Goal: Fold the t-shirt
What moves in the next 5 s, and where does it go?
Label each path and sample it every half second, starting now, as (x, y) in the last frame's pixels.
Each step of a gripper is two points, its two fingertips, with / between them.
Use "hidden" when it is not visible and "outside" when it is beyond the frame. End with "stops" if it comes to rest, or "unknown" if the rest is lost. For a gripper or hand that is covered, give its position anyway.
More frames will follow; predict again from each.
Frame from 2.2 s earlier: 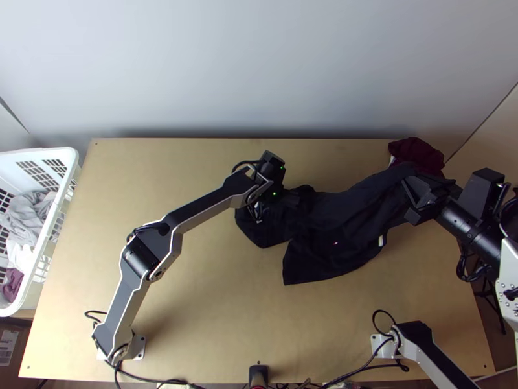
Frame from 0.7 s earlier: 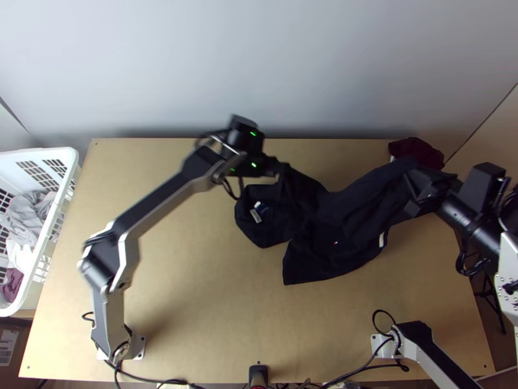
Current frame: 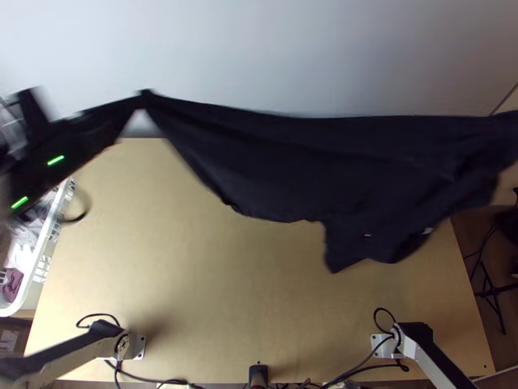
black t-shirt: (348, 169) (316, 281) (289, 338) (261, 302) (251, 262) (251, 242) (250, 218) (250, 211) (251, 224) (252, 232) (252, 233)
robot's left gripper: (147, 98)/(147, 98) outside outside (47, 211)/(47, 211) (99, 174)/(99, 174) (133, 157)/(133, 157) (147, 129)/(147, 129) (150, 128)/(150, 128) (156, 158)/(156, 158) (159, 191)/(159, 191) (150, 210)/(170, 216)
robot's right gripper: outside outside outside (435, 234)/(435, 234) (380, 191)/(381, 191) (346, 159)/(346, 159) (331, 130)/(331, 130) (325, 129)/(325, 129) (327, 165)/(327, 165) (324, 207)/(324, 207) (320, 226)/(339, 221)

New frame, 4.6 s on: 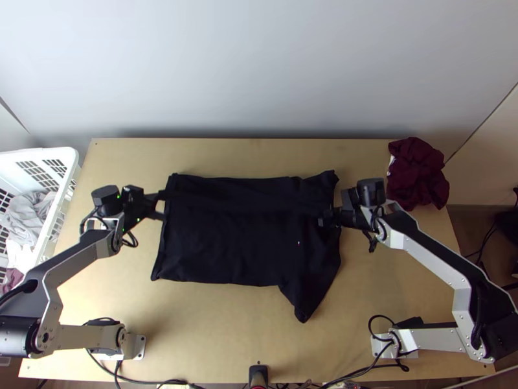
robot's left gripper: (160, 195)/(160, 195) (147, 212)/(168, 219) (138, 242)/(161, 251) (143, 240)/(166, 249) (147, 232)/(169, 241) (148, 235)/(169, 244) (147, 234)/(169, 243) (146, 242)/(166, 253) (145, 268)/(163, 282) (155, 274)/(163, 281) (163, 266)/(163, 266)
robot's right gripper: (324, 213)/(324, 213) (320, 227)/(343, 221) (325, 267)/(347, 259) (318, 313)/(334, 291) (307, 325)/(319, 295) (301, 328)/(310, 298) (305, 311)/(306, 308) (307, 305)/(307, 305) (306, 302)/(306, 302) (305, 298)/(305, 298) (306, 285)/(306, 285)

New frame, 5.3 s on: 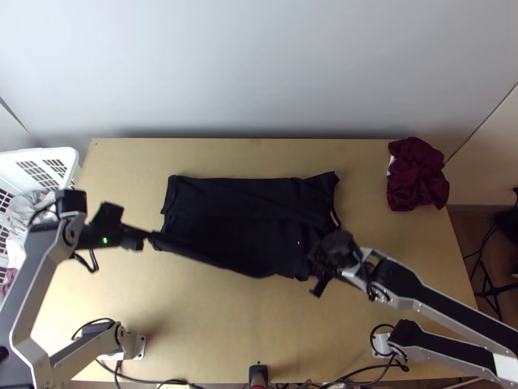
black t-shirt: (252, 223) (251, 209) (253, 205) (256, 201) (256, 202) (256, 202) (256, 202) (256, 202) (256, 201) (253, 195) (261, 193)
robot's left gripper: (151, 236)/(151, 236) (145, 185)/(145, 185) (161, 173)/(161, 173) (164, 180)/(168, 179) (141, 176)/(160, 171) (152, 192)/(169, 188) (166, 196)/(182, 192) (171, 195)/(187, 192) (183, 192)/(183, 192) (179, 170)/(179, 170) (214, 160)/(214, 159)
robot's right gripper: (309, 258)/(309, 257) (321, 205)/(321, 205) (324, 166)/(324, 166) (325, 172)/(325, 172) (322, 178)/(344, 158) (338, 173)/(368, 151) (346, 170)/(381, 149) (344, 169)/(380, 149) (345, 171)/(380, 151) (341, 186)/(375, 172) (351, 210)/(385, 198)

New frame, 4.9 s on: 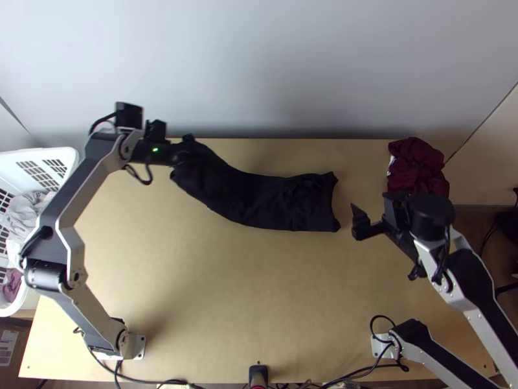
black t-shirt: (257, 192) (277, 196) (289, 199) (292, 202) (292, 203) (292, 203) (292, 203) (287, 203) (310, 172) (359, 159) (408, 145)
robot's left gripper: (202, 160)/(202, 160) (258, 169)/(258, 169) (305, 182)/(306, 182) (304, 174)/(325, 168) (273, 155)/(295, 150) (235, 150)/(259, 150) (208, 158)/(233, 161) (193, 161)/(219, 164) (176, 164)/(202, 166) (171, 175)/(197, 177) (170, 184)/(195, 186)
robot's right gripper: (349, 206)/(383, 194) (357, 224)/(390, 215) (362, 230)/(394, 223) (360, 234)/(392, 228) (345, 232)/(373, 227) (326, 223)/(348, 222) (312, 211)/(331, 212) (298, 211)/(302, 211) (318, 171)/(321, 171) (372, 122)/(375, 123) (426, 114)/(429, 115)

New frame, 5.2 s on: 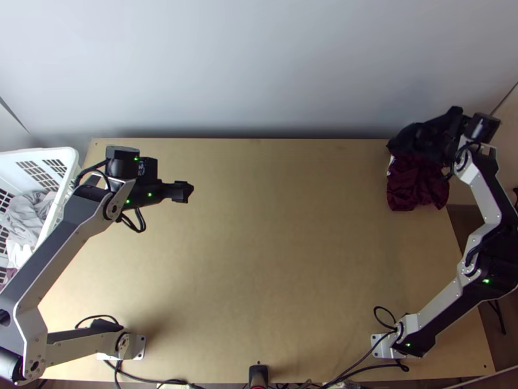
black t-shirt: (427, 140) (424, 156) (421, 169) (423, 170) stops
robot's left gripper: (168, 187)/(194, 189) (163, 189)/(188, 190) (159, 190)/(185, 192) (148, 190)/(174, 192) (120, 202)/(149, 204) (97, 227)/(129, 230) (97, 235)/(129, 238) (102, 235)/(134, 238) (111, 236)/(140, 238) (113, 241)/(141, 241) (111, 242)/(139, 241)
robot's right gripper: (431, 129)/(435, 130) (428, 163)/(432, 163) (412, 181)/(432, 184) (412, 194)/(442, 196) (388, 211)/(421, 207) (382, 218)/(416, 216) (381, 220)/(415, 215) (374, 233)/(408, 226) (364, 240)/(395, 233) (362, 244)/(393, 237) (362, 244)/(392, 237)

